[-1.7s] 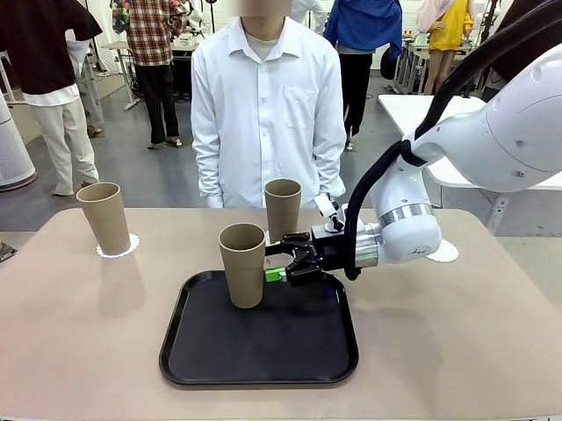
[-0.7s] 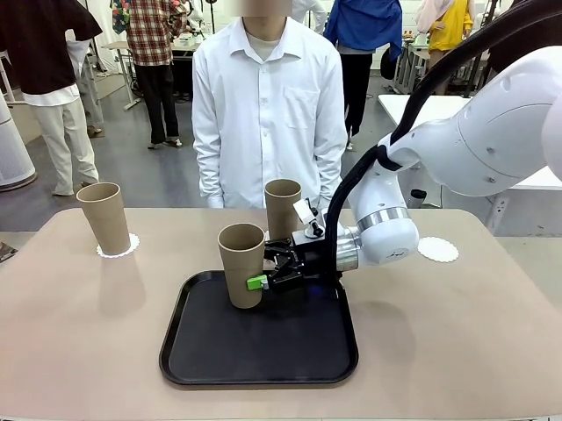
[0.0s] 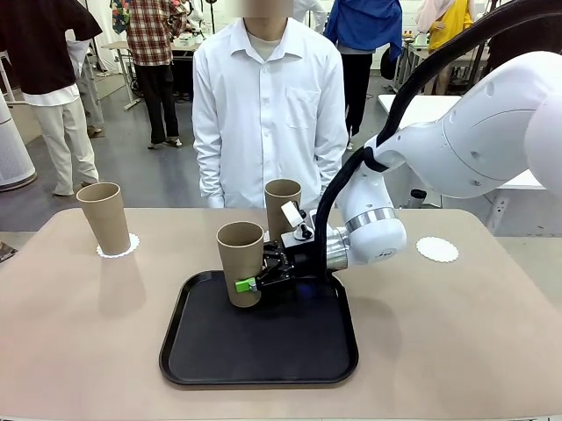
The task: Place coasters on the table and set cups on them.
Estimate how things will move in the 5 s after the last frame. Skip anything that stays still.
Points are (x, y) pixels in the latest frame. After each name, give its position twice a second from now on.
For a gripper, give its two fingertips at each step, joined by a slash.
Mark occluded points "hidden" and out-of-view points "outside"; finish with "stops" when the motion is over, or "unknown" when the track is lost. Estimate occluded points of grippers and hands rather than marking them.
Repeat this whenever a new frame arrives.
tall brown cup: (241, 262) (251, 244) (290, 172) (306, 157) (341, 155) (459, 143) (490, 143) (490, 143) (480, 159) (466, 183) (455, 203)
robot's right gripper: (231, 271)/(232, 281) (243, 251)/(242, 270) (280, 171)/(275, 190) (287, 166)/(282, 185) (333, 161)/(329, 175) (461, 151)/(453, 157) (476, 150)/(467, 155) (476, 151)/(466, 155) (472, 154)/(463, 159) (449, 191)/(447, 202) (443, 205)/(440, 219)

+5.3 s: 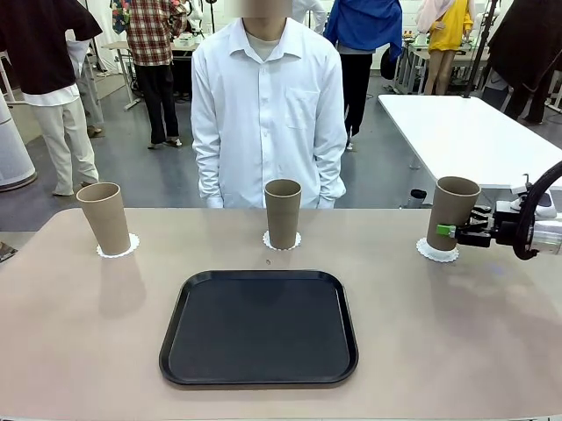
robot's right gripper: (440, 213)/(437, 227) (438, 217)/(435, 231) (436, 220)/(433, 233) (438, 220)/(435, 234) (439, 223)/(437, 237) (441, 228)/(439, 241) (449, 235)/(447, 248) (496, 241)/(486, 256) (528, 187)/(500, 204) (534, 177)/(500, 196) (538, 167)/(503, 186)

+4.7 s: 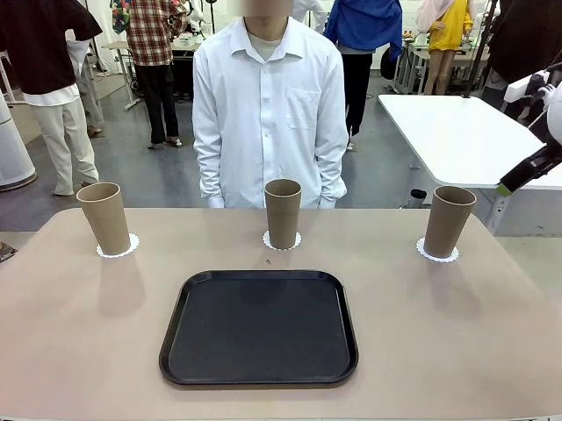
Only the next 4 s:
robot's right gripper: (537, 169)/(502, 189) (538, 167)/(503, 186) (537, 167)/(503, 186) (537, 167)/(503, 186) outside/(551, 185) outside outside stops

